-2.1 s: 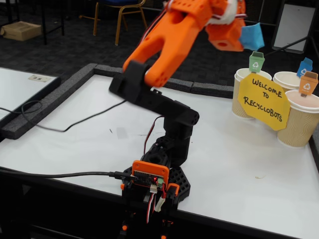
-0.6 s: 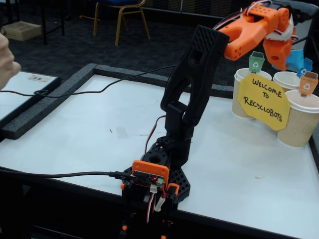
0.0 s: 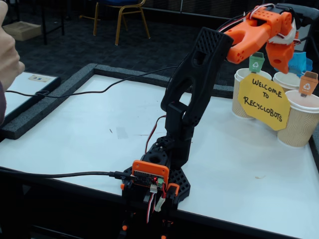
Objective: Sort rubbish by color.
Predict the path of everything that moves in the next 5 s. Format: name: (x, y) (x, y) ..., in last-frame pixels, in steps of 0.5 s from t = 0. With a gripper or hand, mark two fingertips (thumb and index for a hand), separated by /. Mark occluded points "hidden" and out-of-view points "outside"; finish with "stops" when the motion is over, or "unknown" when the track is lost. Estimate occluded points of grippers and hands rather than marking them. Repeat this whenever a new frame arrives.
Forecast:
crumpled blue paper: (297, 63) (297, 64) (301, 57) (295, 68) (295, 69) hidden hidden hidden hidden hidden hidden
human hand: (22, 67)/(5, 8) (23, 66)/(6, 6) (23, 75)/(10, 14) (16, 74)/(3, 12) (11, 71)/(1, 44) (20, 70)/(5, 7) outside outside outside outside outside
gripper: (290, 69)/(291, 64) (290, 69)/(293, 60) (292, 66)/(296, 53) (290, 69)/(291, 63) (286, 74)/(289, 64) (289, 70)/(293, 57) (288, 76)/(290, 68) (285, 43)/(285, 43) (251, 44)/(251, 44) (220, 53)/(220, 53) (180, 55)/(180, 55)

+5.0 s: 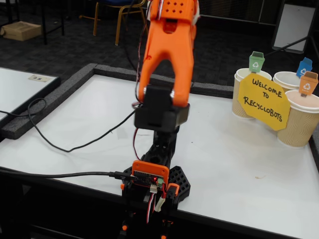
gripper: (180, 55)/(180, 55) (151, 58)/(151, 58) (136, 58)/(136, 58) (137, 49)/(137, 49) (174, 39)/(174, 39) (220, 49)/(220, 49) (243, 57)/(243, 57) (232, 63)/(232, 63) (218, 68)/(218, 68) (197, 73)/(197, 73) (188, 93)/(188, 93)

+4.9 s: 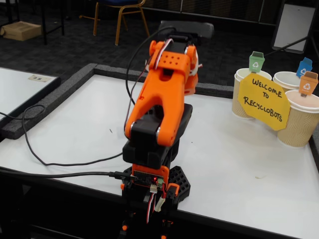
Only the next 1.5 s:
gripper: (188, 89)/(188, 89) (186, 107)/(186, 106) (184, 120)/(184, 120) (183, 125)/(183, 125)

